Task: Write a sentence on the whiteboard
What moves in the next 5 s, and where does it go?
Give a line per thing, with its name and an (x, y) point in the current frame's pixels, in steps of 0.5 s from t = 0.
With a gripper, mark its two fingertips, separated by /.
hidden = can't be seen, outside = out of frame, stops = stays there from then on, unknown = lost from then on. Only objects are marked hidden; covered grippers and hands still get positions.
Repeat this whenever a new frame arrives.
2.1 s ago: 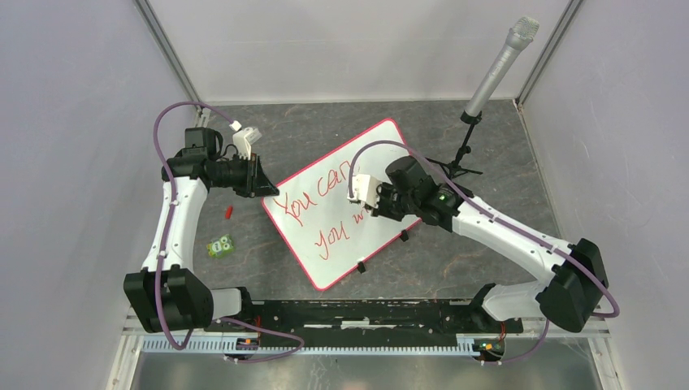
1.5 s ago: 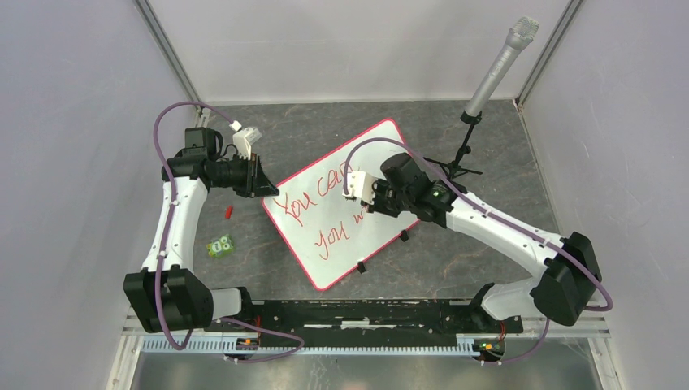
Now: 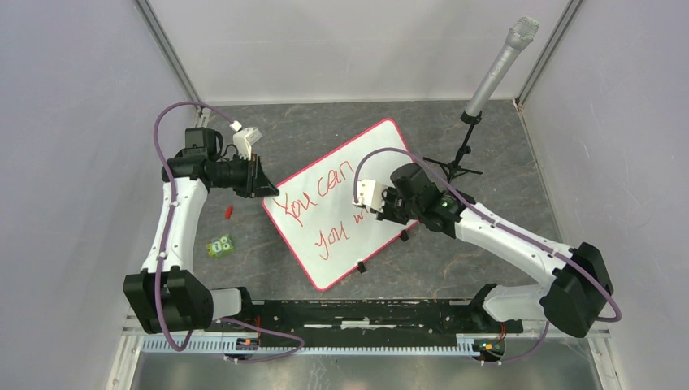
white marker pen: (386, 218) (385, 208) (383, 208) (389, 216) (392, 214) (392, 210) (389, 205) (385, 199) (379, 198) stops
robot's left gripper: (276, 191)/(279, 192) (276, 191)/(279, 192) (276, 191)/(279, 192) (276, 191)/(279, 192) (276, 191)/(279, 192) (276, 191)/(279, 192) (275, 191)/(279, 193) (227, 149)/(245, 152) (213, 200)/(229, 199) (216, 209)/(229, 210) (225, 211)/(230, 212)
robot's right gripper: (384, 210)/(384, 207) (384, 199)/(385, 196) (381, 195)/(382, 193) (389, 208)/(389, 206) (391, 201)/(392, 199) (392, 198)/(393, 196) (393, 199)/(393, 197) (377, 192)/(377, 190) (374, 197)/(374, 195) stops

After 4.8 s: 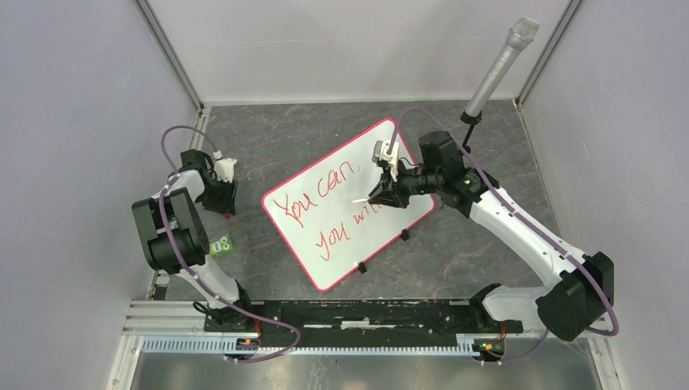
white marker pen: (374, 198) (379, 197) (381, 190) (378, 193) (372, 199) (369, 202) (368, 203) (366, 205) (363, 207) (363, 213) (362, 216)
red marker cap: (228, 212) (227, 213) (253, 139) (305, 179) (335, 201) (337, 204) (337, 206) (336, 210) (335, 213) (334, 219) (334, 223)
robot's left gripper: (224, 212)/(233, 213) (228, 212)/(228, 212) (248, 139)/(248, 139) (321, 192)/(321, 192) (334, 203)/(334, 203) (336, 206)/(336, 206) (336, 208)/(336, 208) (335, 213)/(335, 213) (333, 214)/(333, 214) (334, 220)/(334, 220) (333, 225)/(333, 225)
robot's right gripper: (369, 198)/(370, 196) (373, 197)/(373, 195) (376, 188)/(376, 186) (378, 191)/(378, 189) (371, 197)/(371, 196) (368, 202)/(368, 201) (367, 203)/(367, 202) (365, 205)/(365, 204) (361, 207)/(361, 206) (361, 212)/(361, 210) (361, 215)/(361, 213)

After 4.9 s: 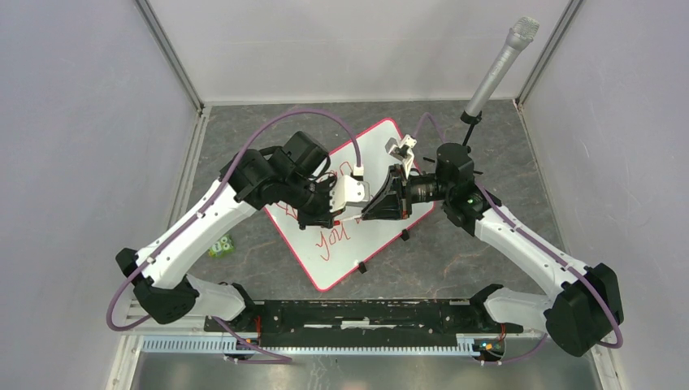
white marker pen: (362, 215) (362, 216) (363, 209) (362, 197) (362, 198) (361, 201) (361, 202) (359, 204) stops
robot's left gripper: (333, 225)/(333, 225) (333, 227)/(333, 227) (335, 218)/(335, 218) (328, 211)/(328, 211) (330, 211)/(330, 211) (330, 209)/(330, 209) (330, 208)/(330, 208) (331, 209)/(331, 209) (336, 209)/(336, 209) (338, 210)/(338, 210) (342, 175)/(348, 195)
robot's right gripper: (361, 214)/(361, 213) (361, 216)/(361, 214) (363, 207)/(362, 205) (362, 195)/(362, 192) (360, 197)/(361, 194) (360, 200)/(361, 198) (360, 203)/(360, 201) (358, 203)/(359, 201) stops

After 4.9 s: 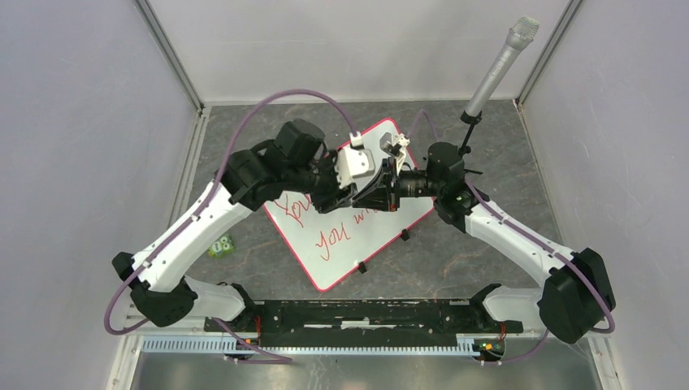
white marker pen: (354, 203) (355, 203) (356, 206) (358, 208) (359, 206) (361, 222) (361, 228) (371, 221) (415, 191) (479, 188) (491, 203)
red marker cap: hidden (336, 205) (337, 208) (338, 210) (339, 209) hidden hidden hidden (413, 170) (471, 172) (483, 187)
robot's left gripper: (345, 183)/(350, 202) (321, 182)/(329, 208) (334, 207)/(335, 212) (339, 217)/(339, 219) (338, 214)/(338, 216) (326, 218)/(325, 220) (326, 217)/(325, 219) (325, 191)/(321, 226) (296, 174)/(314, 204) (255, 161)/(283, 166) (224, 182)/(253, 182)
robot's right gripper: (353, 202)/(353, 200) (354, 202)/(354, 200) (352, 205)/(352, 204) (353, 209)/(352, 207) (354, 209)/(355, 197) (359, 231)/(358, 210) (353, 235)/(353, 228) (363, 220)/(363, 220) (417, 192)/(417, 192) (488, 197)/(488, 197) (499, 210)/(499, 210)

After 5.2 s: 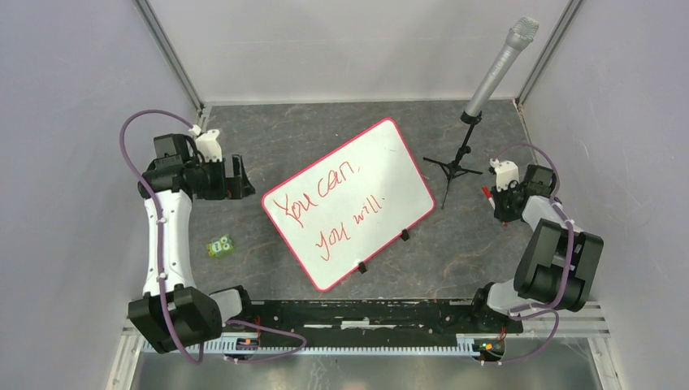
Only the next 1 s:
robot's left gripper: (226, 191)/(253, 190) (228, 198)/(255, 198) (216, 171)/(244, 172)
robot's right gripper: (497, 214)/(499, 213) (493, 216)/(501, 213) (490, 183)/(518, 172)

